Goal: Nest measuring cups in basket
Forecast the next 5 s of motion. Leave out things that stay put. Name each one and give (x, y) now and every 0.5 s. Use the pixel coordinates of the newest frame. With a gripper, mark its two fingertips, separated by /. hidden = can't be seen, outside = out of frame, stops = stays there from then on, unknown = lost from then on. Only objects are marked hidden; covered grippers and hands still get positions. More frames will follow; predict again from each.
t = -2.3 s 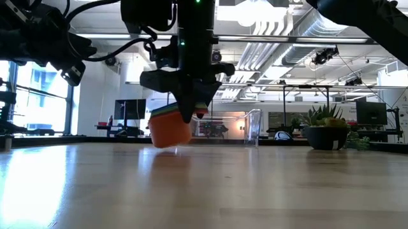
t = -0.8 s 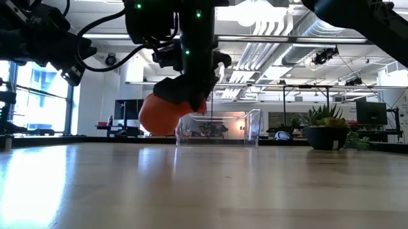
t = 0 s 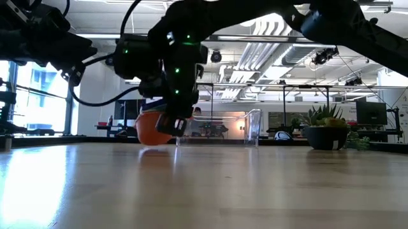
nested measuring cups with orange outer cup: (157, 127) (155, 128) (154, 129) (151, 131) (150, 132) (157, 130) (160, 133) stops
robot's right gripper: (183, 116)/(184, 114) (180, 122)/(181, 119) (180, 125)/(181, 122) (179, 127)/(181, 124) (177, 133)/(182, 121) (180, 121)/(187, 110) (184, 133)/(192, 124) (185, 127)/(193, 118) (178, 86)/(189, 87) (178, 78)/(192, 86) (177, 88)/(193, 95)

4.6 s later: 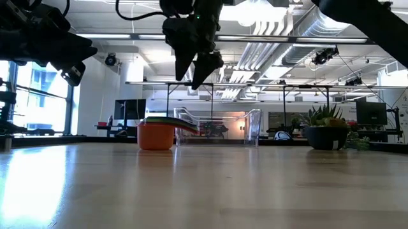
robot's right gripper: (178, 80)/(193, 89) (178, 93)/(193, 99) (177, 110)/(192, 114) (176, 123)/(190, 124) (180, 129)/(192, 127) (183, 128)/(191, 128) (183, 128)/(190, 128) (182, 128)/(192, 127) (181, 135)/(191, 133) (184, 135)/(189, 134) (186, 133)/(191, 131)

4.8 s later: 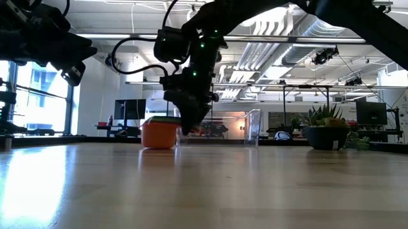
robot's right gripper: (185, 134)/(190, 132) (187, 131)/(191, 129) (187, 133)/(192, 131) (186, 136)/(193, 135) (183, 136)/(191, 135) (178, 130)/(187, 132) (179, 131)/(186, 132) (181, 131)/(186, 131) (181, 131)/(186, 131) (179, 130)/(183, 131) (177, 130)/(182, 131)

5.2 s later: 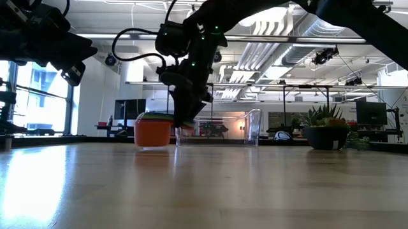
nested measuring cups with orange outer cup: (157, 128) (169, 107) (180, 86) (203, 94) (208, 118) (212, 129) (213, 132) stops
robot's right gripper: (177, 128)/(181, 128) (177, 112)/(182, 114) (196, 86)/(199, 88) (215, 90)/(219, 91) (220, 118)/(224, 118) (224, 129)/(228, 129) (222, 129)/(230, 129) (218, 90)/(228, 96) (226, 36)/(236, 46) (266, 27)/(270, 43) (300, 28)/(298, 46)

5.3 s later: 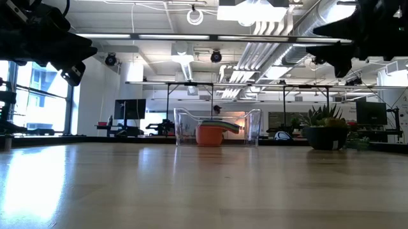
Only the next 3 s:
robot's right gripper: (310, 31)/(303, 48) (327, 53)/(316, 68) stops

